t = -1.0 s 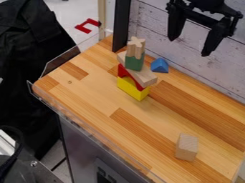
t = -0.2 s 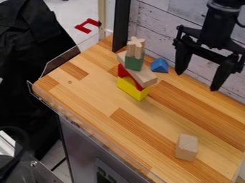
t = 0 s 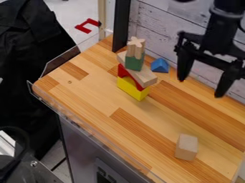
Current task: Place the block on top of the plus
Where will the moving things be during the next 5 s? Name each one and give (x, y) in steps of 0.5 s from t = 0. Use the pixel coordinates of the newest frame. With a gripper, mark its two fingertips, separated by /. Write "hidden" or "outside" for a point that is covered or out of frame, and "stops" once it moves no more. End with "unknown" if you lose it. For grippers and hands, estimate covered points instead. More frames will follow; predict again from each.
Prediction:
wooden cube: (187, 147) (187, 147) (187, 147) (187, 147) (187, 147) (187, 147) (187, 147) (187, 147) (189, 147) (190, 118) (174, 58)
black robot gripper: (181, 81)/(217, 97) (180, 106)/(218, 121) (182, 121)/(222, 134) (186, 126)/(225, 138) (179, 129)/(217, 141) (177, 134)/(214, 146) (175, 136)/(211, 147) (171, 142)/(207, 151) (177, 147)/(204, 152) (179, 118)/(204, 121) (162, 57)/(186, 60)

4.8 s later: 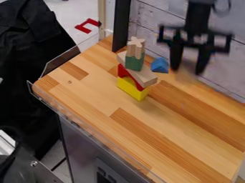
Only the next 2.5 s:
wooden cube: (186, 72) (157, 37) (139, 16) (140, 18) (140, 22) (140, 32)
black robot gripper: (174, 71)/(199, 74) (145, 35)/(168, 39) (126, 14)/(148, 17) (126, 14)/(148, 18) (126, 18)/(148, 22) (126, 27)/(148, 30)

